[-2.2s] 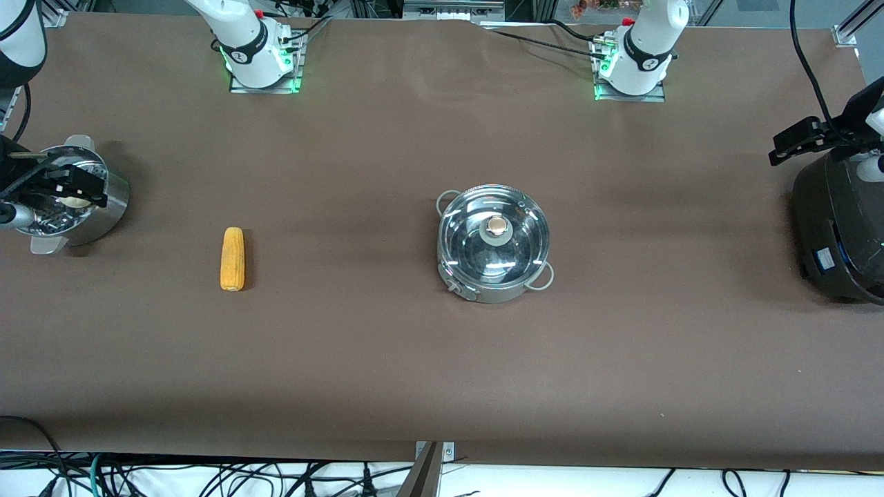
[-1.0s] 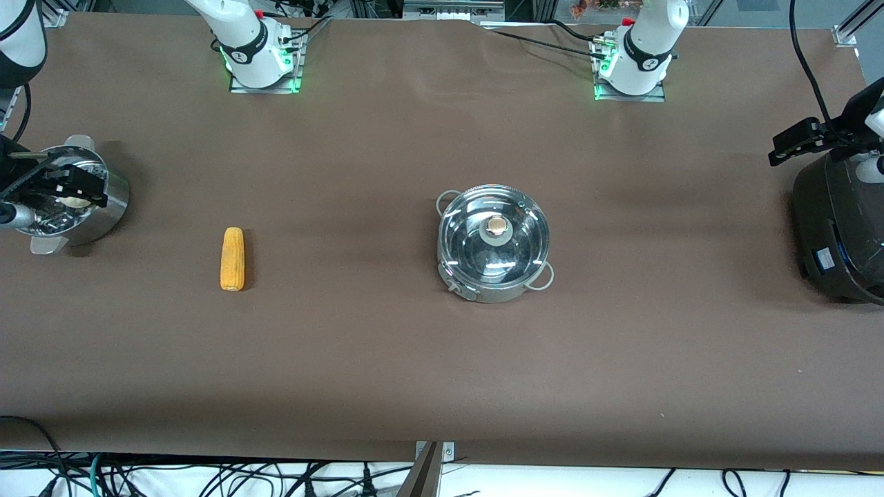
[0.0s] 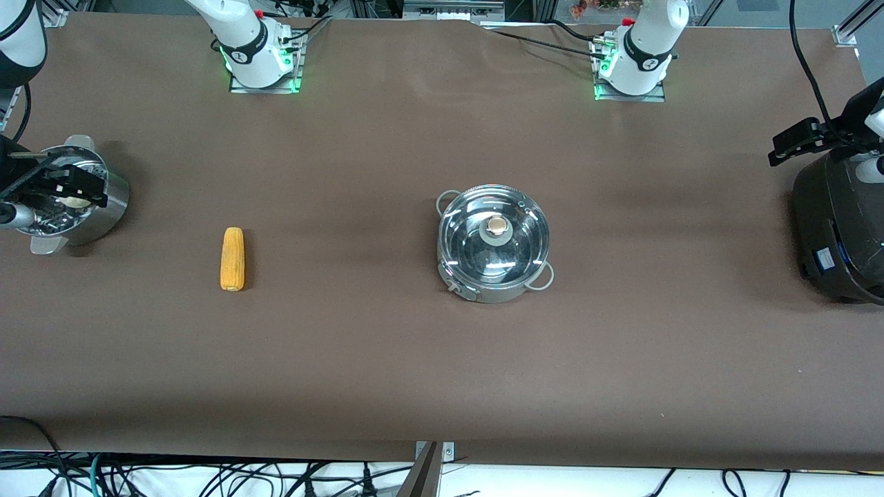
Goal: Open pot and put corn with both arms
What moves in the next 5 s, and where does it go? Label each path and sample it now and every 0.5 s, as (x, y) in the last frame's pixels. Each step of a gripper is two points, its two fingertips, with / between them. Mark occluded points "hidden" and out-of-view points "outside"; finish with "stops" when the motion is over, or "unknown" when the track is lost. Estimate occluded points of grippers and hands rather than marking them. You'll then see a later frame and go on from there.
robot's left gripper: (772, 160)/(830, 157) (772, 160)/(830, 157) (772, 160)/(830, 157) (772, 160)/(830, 157) (775, 160)/(833, 157) (763, 162)/(821, 160) (724, 170)/(777, 171) (620, 179)/(669, 178) (525, 202)/(570, 199) (487, 212)/(529, 204) (477, 220)/(515, 212)
robot's right gripper: (45, 205)/(103, 202) (48, 205)/(105, 203) (57, 211)/(114, 207) (97, 235)/(148, 231) (146, 267)/(189, 262) (184, 284)/(224, 281) (197, 282)/(235, 280) (206, 276)/(242, 274) (210, 272)/(246, 271) (212, 270)/(247, 268) (222, 270)/(239, 269)

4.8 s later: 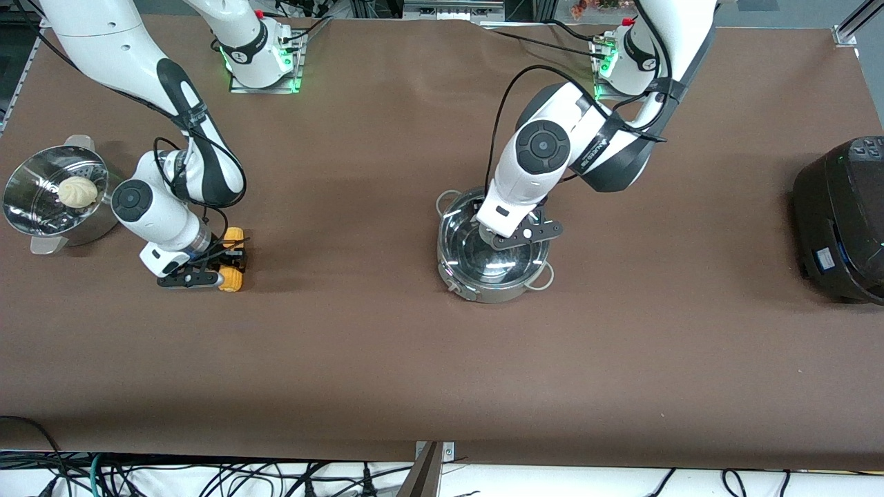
yellow corn cob: (232, 260) (232, 260) (219, 255) (199, 252) (202, 251) (228, 249) (248, 249) (267, 249) (350, 244) (431, 240) (479, 240)
glass pot lid with knob: (495, 236) (495, 236) (495, 236) (495, 236) (495, 236) (495, 236) (503, 237) (545, 239) (615, 242) (661, 247) (664, 251)
robot's left gripper: (481, 217)/(520, 209) (475, 224)/(513, 216) (476, 225)/(511, 217) (481, 227)/(510, 221) (484, 227)/(507, 223) (484, 227)/(505, 223) (488, 228)/(510, 224) (534, 229)/(558, 225) (607, 231)/(632, 230) (658, 236)/(682, 238) (663, 241)/(683, 244)
robot's right gripper: (221, 270)/(241, 269) (224, 271)/(236, 270) (214, 266)/(227, 264) (191, 266)/(205, 264) (195, 266)/(210, 264) (215, 263)/(230, 262) (241, 263)/(256, 262) (250, 262)/(265, 262) (336, 258)/(351, 259) (421, 253)/(436, 254) (470, 250)/(485, 251)

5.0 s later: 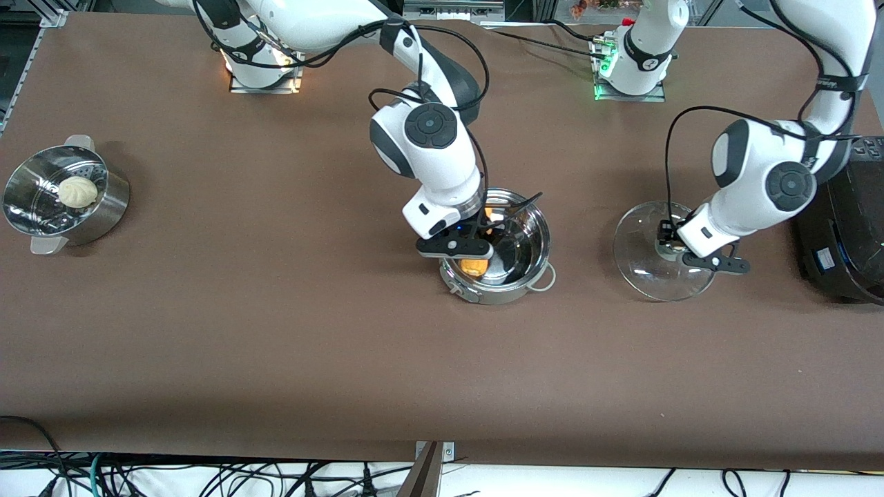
yellow corn cob: (478, 240) (498, 240) (499, 241) (499, 243) (497, 247) stops
glass pot lid with knob: (664, 251) (651, 243) stops
robot's left gripper: (664, 241)/(685, 244) (651, 234)/(670, 237) (647, 234)/(666, 237) (667, 228)/(706, 232) (731, 189)/(783, 192) (777, 155)/(838, 157) (791, 154)/(852, 154) stops
robot's right gripper: (468, 250)/(483, 251) (491, 251)/(505, 251) (493, 249)/(508, 250) (489, 252)/(506, 252) (477, 252)/(515, 252) (477, 250)/(517, 249) (434, 255)/(480, 254) (331, 265)/(381, 262) (211, 258)/(261, 257) (95, 251)/(146, 257) (40, 224)/(92, 236)

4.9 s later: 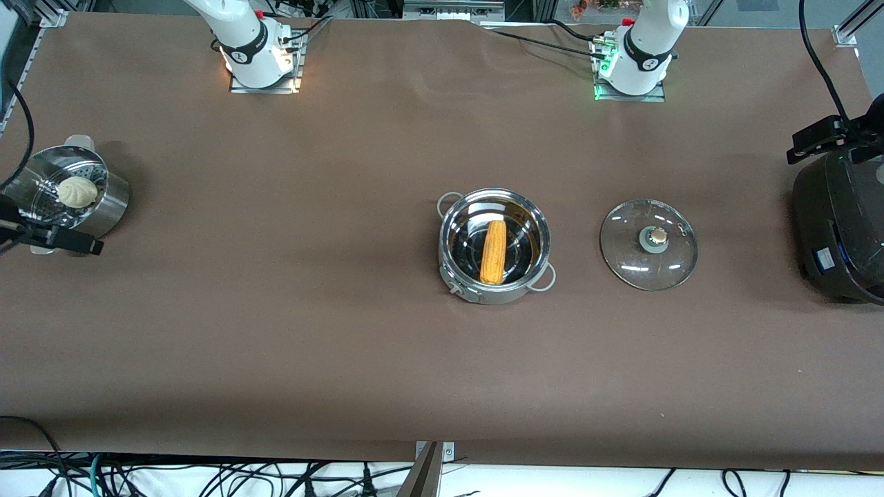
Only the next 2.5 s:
robot's right gripper: (47, 236)/(99, 247) (36, 180)/(87, 193) (56, 163)/(112, 173) (78, 153)/(129, 161) (88, 159)/(139, 166) (91, 166)/(141, 174)

